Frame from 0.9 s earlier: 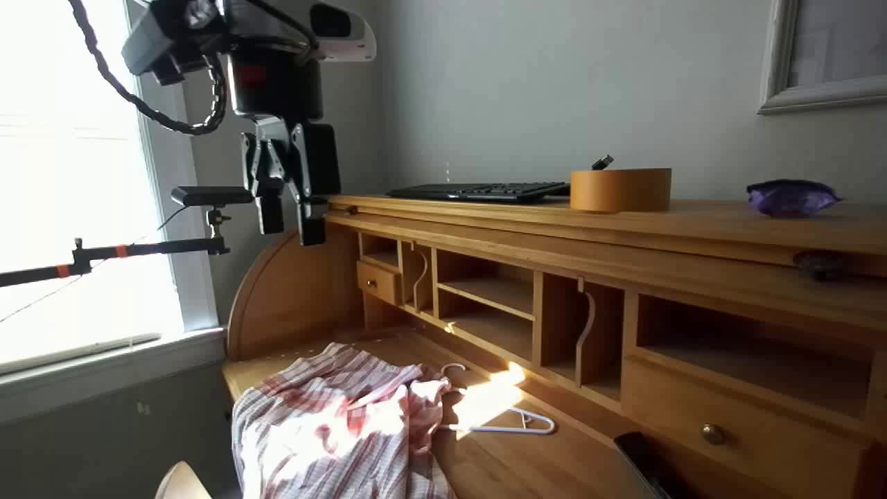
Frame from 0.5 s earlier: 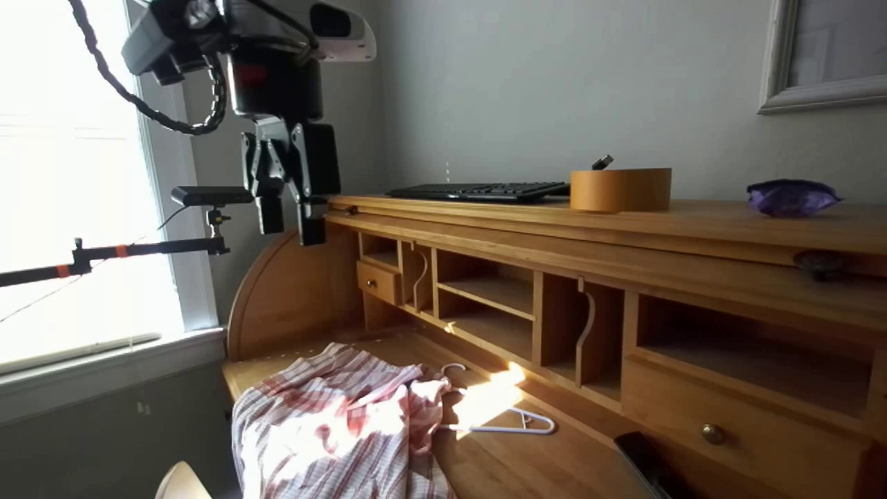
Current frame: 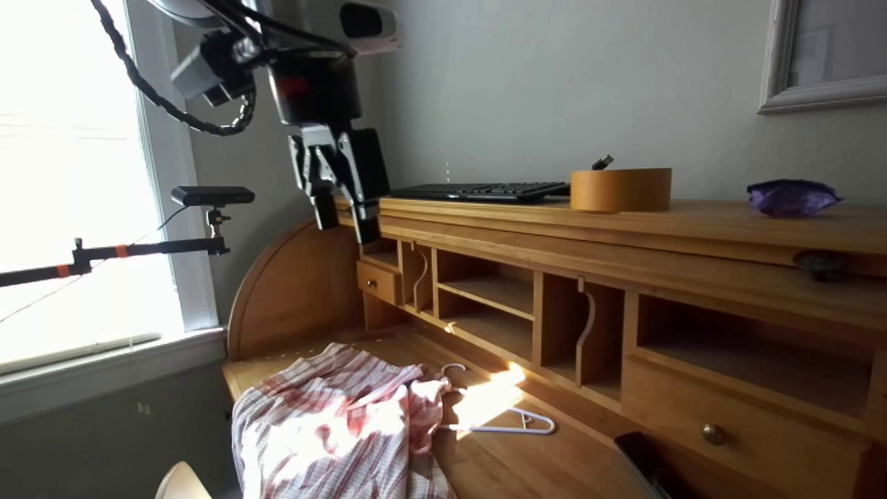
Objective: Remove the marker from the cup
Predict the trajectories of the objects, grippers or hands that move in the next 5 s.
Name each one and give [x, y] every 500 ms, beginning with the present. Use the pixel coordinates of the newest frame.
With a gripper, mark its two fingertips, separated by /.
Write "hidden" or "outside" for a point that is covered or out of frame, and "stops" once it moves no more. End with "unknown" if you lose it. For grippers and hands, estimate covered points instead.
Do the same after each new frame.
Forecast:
gray marker: hidden hidden hidden hidden hidden hidden hidden hidden hidden [574, 463] [493, 419]
gripper: [371, 243]/[332, 231] [476, 313]/[436, 287] [510, 415]/[475, 362] [517, 489]/[488, 417] [531, 475]/[500, 408] outside/[513, 448] outside/[533, 492] outside outside [622, 448]/[613, 438] [530, 367]/[522, 361]

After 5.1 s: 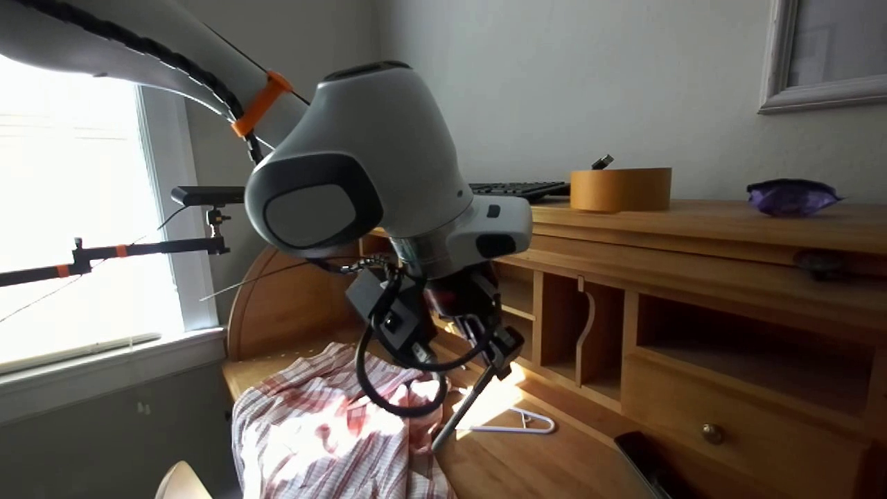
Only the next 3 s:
gray marker: [466, 405] [420, 454] [392, 484] hidden hidden hidden hidden
gripper: [505, 378]/[497, 372] [438, 456]/[430, 448] [414, 471]/[407, 464] [420, 490]/[412, 484] outside/[410, 487] outside/[418, 486] [420, 479]/[379, 436]

